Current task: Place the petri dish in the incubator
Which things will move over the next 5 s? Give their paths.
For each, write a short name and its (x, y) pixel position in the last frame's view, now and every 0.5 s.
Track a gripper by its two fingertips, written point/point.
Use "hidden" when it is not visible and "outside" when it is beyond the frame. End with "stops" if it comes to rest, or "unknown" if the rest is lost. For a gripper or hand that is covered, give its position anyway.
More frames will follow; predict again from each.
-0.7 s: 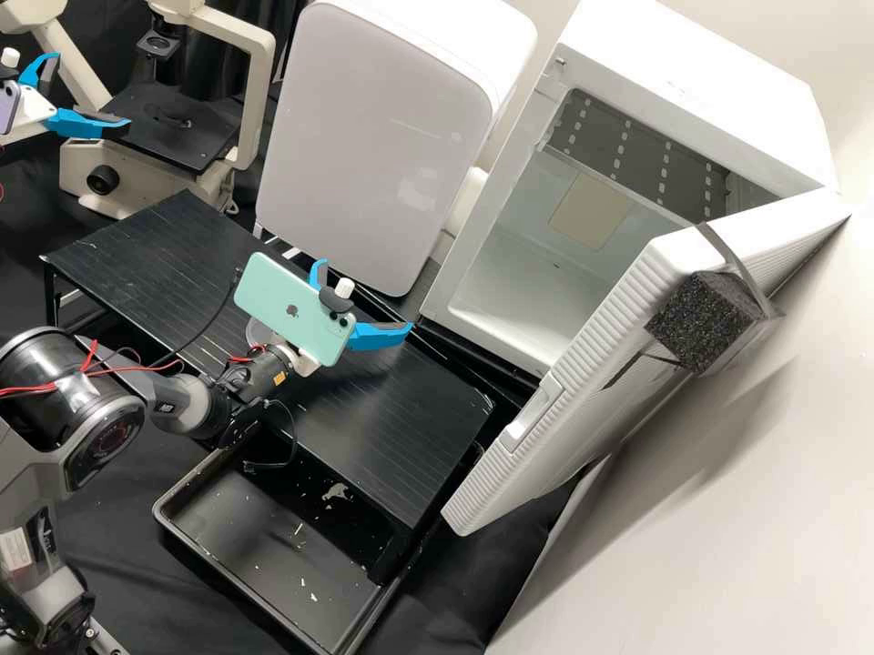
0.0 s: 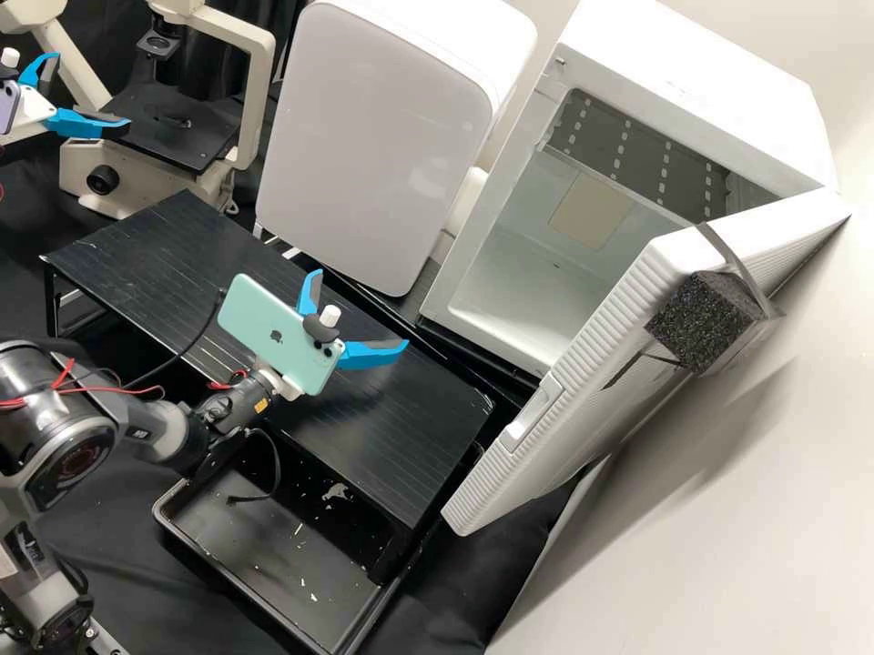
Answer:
clear petri dish: hidden hidden (283, 334) (283, 334) (283, 334) (287, 336) (287, 336) (348, 355) (417, 341) (485, 326) (527, 320)
robot's right gripper: (401, 345)/(319, 277) (340, 348)/(247, 284) (325, 359)/(232, 301) (320, 350)/(253, 309) (322, 352)/(256, 310) (323, 351)/(257, 309) (324, 351)/(258, 309) (389, 382)/(331, 326) (504, 374)/(452, 310) (550, 337)/(499, 281) (558, 349)/(512, 295)

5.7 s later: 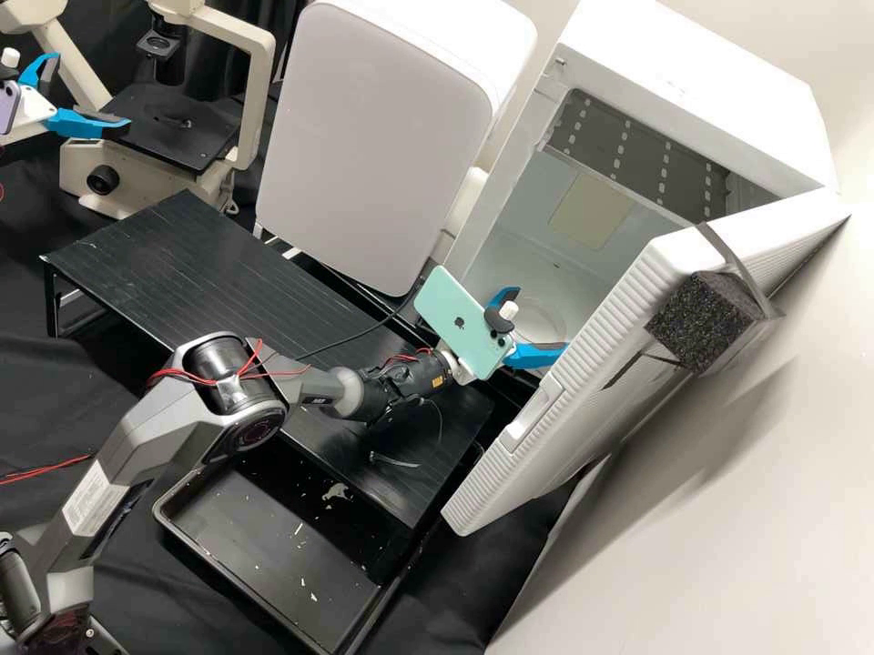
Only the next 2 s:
robot's right gripper: (569, 360)/(506, 287) (569, 360)/(505, 286) (560, 361)/(492, 290) (542, 390)/(471, 312) (456, 438)/(390, 348)

